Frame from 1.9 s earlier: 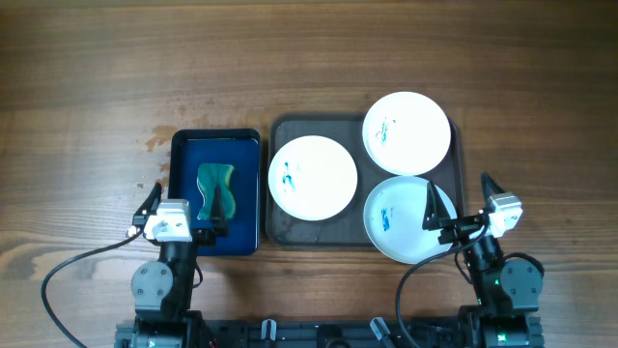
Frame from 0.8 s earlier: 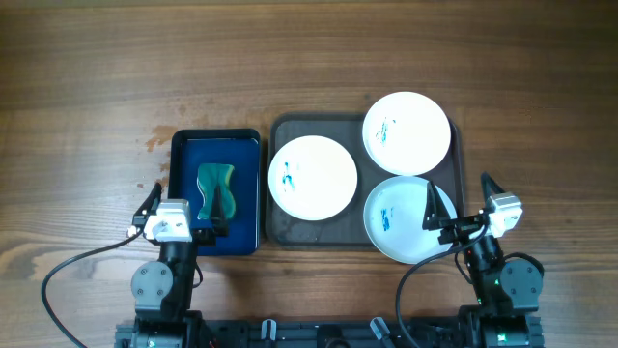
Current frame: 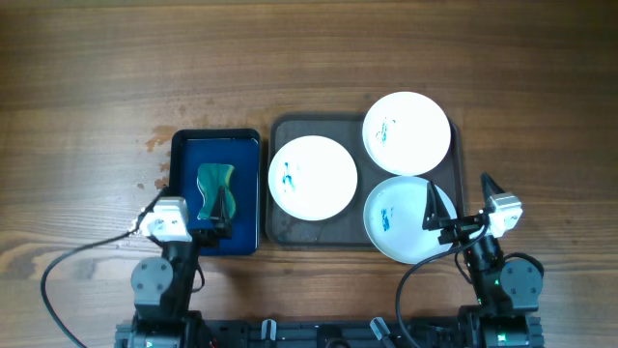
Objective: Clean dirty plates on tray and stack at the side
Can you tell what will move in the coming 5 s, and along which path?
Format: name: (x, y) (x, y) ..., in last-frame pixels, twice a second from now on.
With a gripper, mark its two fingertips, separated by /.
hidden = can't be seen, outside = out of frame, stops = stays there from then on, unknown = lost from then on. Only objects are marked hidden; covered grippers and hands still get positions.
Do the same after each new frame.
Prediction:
robot's left gripper: (168, 188)/(218, 187) (169, 154)/(220, 151) (191, 159)/(240, 152) (194, 155)/(241, 149) (194, 151)/(242, 145) (194, 150)/(242, 144) (194, 150)/(242, 144) (194, 150)/(242, 144) (194, 149)/(242, 143) (205, 151)/(242, 146) (196, 198)/(232, 191)
robot's right gripper: (430, 182)/(479, 175) (430, 182)/(479, 175) (430, 183)/(479, 175) (415, 193)/(457, 182) (401, 167)/(440, 159) (372, 169)/(415, 170) (358, 164)/(385, 169) (346, 184)/(359, 187) (352, 187)/(352, 187) stops

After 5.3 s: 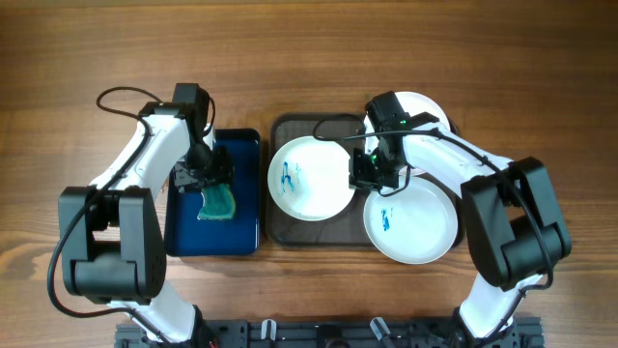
green and yellow sponge: (216, 191) (217, 193) (218, 190) (213, 173) (193, 139) (195, 139) (196, 138) (196, 138) (196, 138) (196, 138) (219, 164)
robot's left gripper: (202, 189)/(228, 183) (217, 190)/(218, 190) (215, 181)/(215, 181) (206, 154)/(206, 154) (196, 143)/(196, 143) (198, 143)/(198, 143) (199, 143)/(199, 143) (199, 143)/(199, 143) (199, 143)/(199, 143) (199, 143)/(199, 143) (221, 155)/(221, 155)

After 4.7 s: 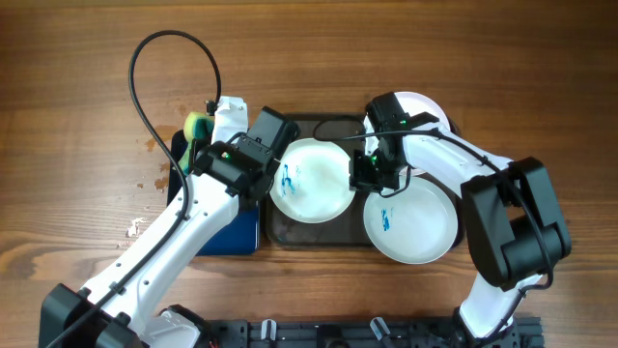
green and yellow sponge: (196, 138) (235, 182) (223, 186) (282, 188) (318, 191) (297, 192) (305, 194) (327, 196) (307, 192) (286, 191) (299, 191)
robot's left gripper: (199, 143)/(199, 143) (231, 164)/(231, 164) (217, 178)/(218, 178) (280, 179)/(281, 179) (319, 183)/(319, 183) (276, 188)/(276, 188) (289, 183)/(289, 183) (346, 194)/(346, 194) (298, 184)/(298, 184) (264, 189)/(264, 189) (286, 188)/(286, 188)

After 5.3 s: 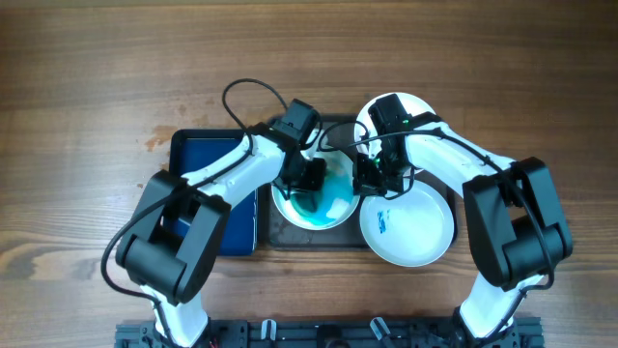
green and yellow sponge: (307, 190) hidden hidden hidden (295, 174) (293, 175) (290, 171) (304, 183) (291, 186) (250, 174) (210, 161)
white plate with blue smear: (316, 188) (314, 184) (312, 181) (313, 182) (312, 186) (311, 187) (311, 184) (313, 188) (316, 186) (318, 178) (321, 170)
robot's left gripper: (316, 187)/(316, 187) (318, 187)/(318, 187) (281, 161)/(282, 161) (315, 150)/(315, 150) (299, 164)/(299, 164) (287, 174)/(287, 174) (288, 152)/(288, 152) (297, 174)/(297, 174) (317, 181)/(317, 181) (278, 130)/(279, 130) (190, 135)/(190, 135)
robot's right gripper: (356, 194)/(356, 194) (354, 193)/(355, 193) (352, 192)/(353, 192) (353, 191)/(353, 192) (353, 192)/(353, 192) (352, 193)/(353, 193) (353, 194)/(353, 194) (354, 195)/(354, 195) (355, 197)/(356, 197) (354, 194)/(354, 194) (357, 175)/(358, 175)

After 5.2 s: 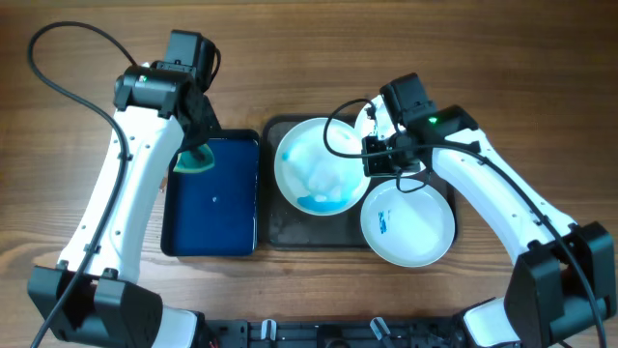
green and yellow sponge: (194, 157) (166, 157) (137, 157) (122, 164) (111, 171) (107, 174) (105, 176) (104, 176) (104, 176) (105, 176) (112, 174)
white plate with blue smear: (322, 166) (287, 170) (253, 173) (227, 163) (203, 150) (195, 139) (193, 130) (198, 123) (209, 116) (243, 124) (288, 120)
robot's left gripper: (184, 136)/(184, 136) (148, 135)/(148, 135) (123, 139)/(123, 139) (97, 149)/(97, 149) (93, 161)/(93, 161) (86, 165)/(86, 165) (85, 166)/(85, 166) (86, 166)/(86, 166) (86, 167)/(86, 167) (87, 167)/(87, 167) (97, 162)/(97, 162)
robot's right gripper: (368, 167)/(368, 167) (366, 148)/(367, 148) (295, 160)/(296, 160) (268, 147)/(268, 147) (243, 135)/(243, 135) (203, 119)/(204, 119) (199, 109)/(199, 108) (202, 105)/(202, 105) (223, 101)/(223, 100) (238, 130)/(239, 129) (334, 103)/(335, 103)

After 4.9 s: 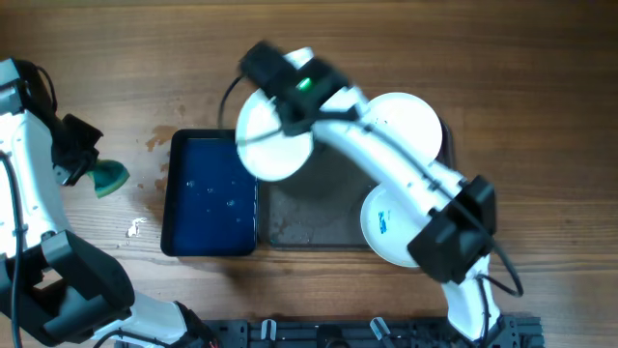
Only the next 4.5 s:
green and yellow sponge: (106, 176) (182, 153) (228, 149) (235, 150) (235, 150) (235, 151) (234, 151) (234, 152) (223, 151) (203, 162)
white plate with blue smear: (274, 133) (433, 74) (512, 123) (519, 148) stops
pinkish white plate with blue mark: (398, 134) (398, 134) (398, 134) (398, 134) (398, 134) (398, 134) (395, 129) (392, 124) (333, 158) (322, 167)
robot's left gripper: (91, 166)/(91, 165) (177, 133)/(177, 133) (231, 128)/(231, 128) (230, 129)/(230, 129) (230, 128)/(230, 128) (229, 129)/(230, 129) (229, 130)/(230, 129) (229, 132)/(229, 132) (216, 130)/(217, 130) (196, 144)/(196, 144)
robot's right gripper: (316, 112)/(317, 112) (500, 77)/(500, 78) (564, 152)/(564, 153) (541, 170)/(553, 187) (483, 109)/(509, 125) (420, 132)/(443, 142) (421, 132)/(446, 142) (428, 142)/(429, 142) (373, 160)/(373, 160) (362, 168)/(363, 168)

